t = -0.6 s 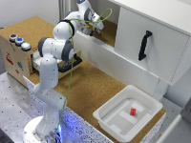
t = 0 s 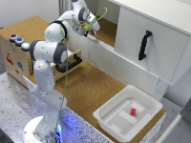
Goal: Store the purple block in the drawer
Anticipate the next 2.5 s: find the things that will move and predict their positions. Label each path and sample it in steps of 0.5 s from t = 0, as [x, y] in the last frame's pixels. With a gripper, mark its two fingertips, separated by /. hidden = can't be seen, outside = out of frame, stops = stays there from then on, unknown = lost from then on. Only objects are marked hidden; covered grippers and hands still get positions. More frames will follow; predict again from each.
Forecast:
gripper: [95, 30]/[92, 29] [89, 36]/[86, 34] [81, 40]/[77, 38] [69, 43]/[65, 42] [60, 45]/[56, 46] [57, 49]/[53, 50]

